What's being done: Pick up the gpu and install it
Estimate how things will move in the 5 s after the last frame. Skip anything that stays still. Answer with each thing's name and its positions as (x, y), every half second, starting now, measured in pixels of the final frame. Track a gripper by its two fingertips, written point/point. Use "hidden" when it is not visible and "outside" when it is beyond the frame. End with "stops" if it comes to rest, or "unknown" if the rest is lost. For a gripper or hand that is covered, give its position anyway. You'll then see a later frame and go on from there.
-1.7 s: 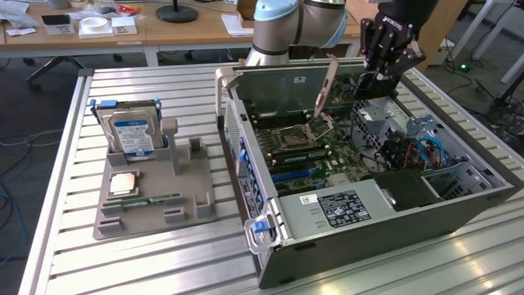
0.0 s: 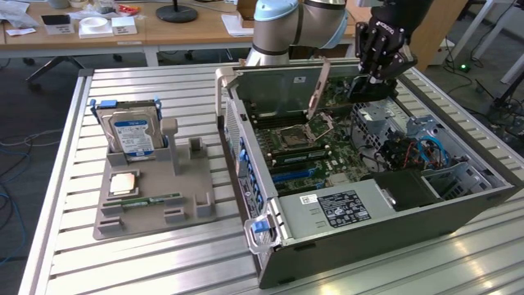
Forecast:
graphics card with metal bracket: (351, 89) (350, 92) (348, 94) (346, 96) (346, 98) (344, 98) (340, 99) (337, 102) (335, 104) (334, 107) (333, 109)
gripper: (361, 86)/(366, 92) (359, 88)/(364, 94) (358, 91)/(363, 96) (356, 93)/(361, 99) (355, 94)/(360, 100) (355, 94)/(360, 100) (350, 95)/(354, 101) (346, 98)/(351, 104) (344, 100)/(349, 106) (343, 103)/(347, 109) (343, 106)/(347, 112)

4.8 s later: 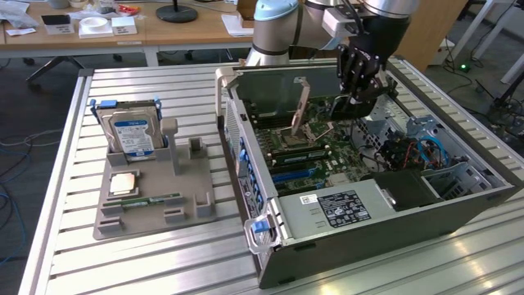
graphics card with metal bracket: (333, 108) (333, 111) (332, 116) (329, 120) (327, 123) (324, 127) (322, 130) (320, 133) (318, 136) (315, 138) (313, 141)
gripper: (343, 105)/(347, 111) (344, 108)/(348, 114) (342, 111)/(346, 117) (339, 115)/(344, 122) (337, 119)/(341, 125) (334, 123)/(338, 129) (332, 126)/(336, 132) (330, 128)/(334, 135) (328, 131)/(332, 137) (326, 134)/(329, 140) (323, 136)/(327, 142)

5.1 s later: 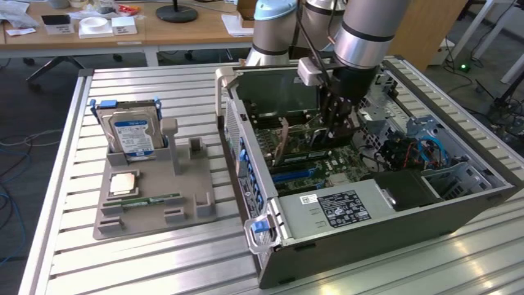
graphics card with metal bracket: (313, 141) (311, 143) (309, 144) (307, 146) (306, 148) (305, 149) (304, 151) (302, 153) (301, 154) stops
gripper: (323, 136)/(327, 143) (322, 137)/(326, 143) (320, 139)/(323, 145) (317, 142)/(321, 148) (316, 143)/(319, 149) (315, 145)/(318, 151) (314, 147)/(317, 153) (312, 148)/(315, 155) (311, 150)/(314, 156) (309, 151)/(312, 157) (307, 152)/(311, 159)

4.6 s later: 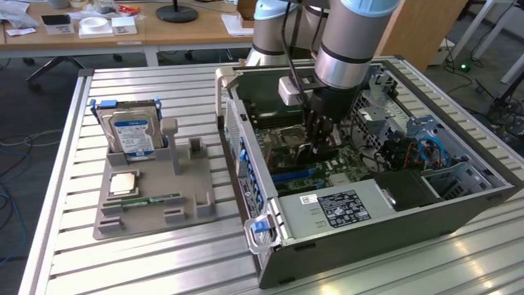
graphics card with metal bracket: (300, 155) (298, 156) (297, 157) (296, 157) (295, 158) (295, 158) (294, 158) (293, 159) stops
gripper: (309, 151)/(312, 157) (307, 152)/(310, 159) (306, 153)/(310, 160) (305, 154)/(308, 160) (304, 154)/(307, 160) (303, 154)/(306, 161) (301, 154)/(305, 161) stops

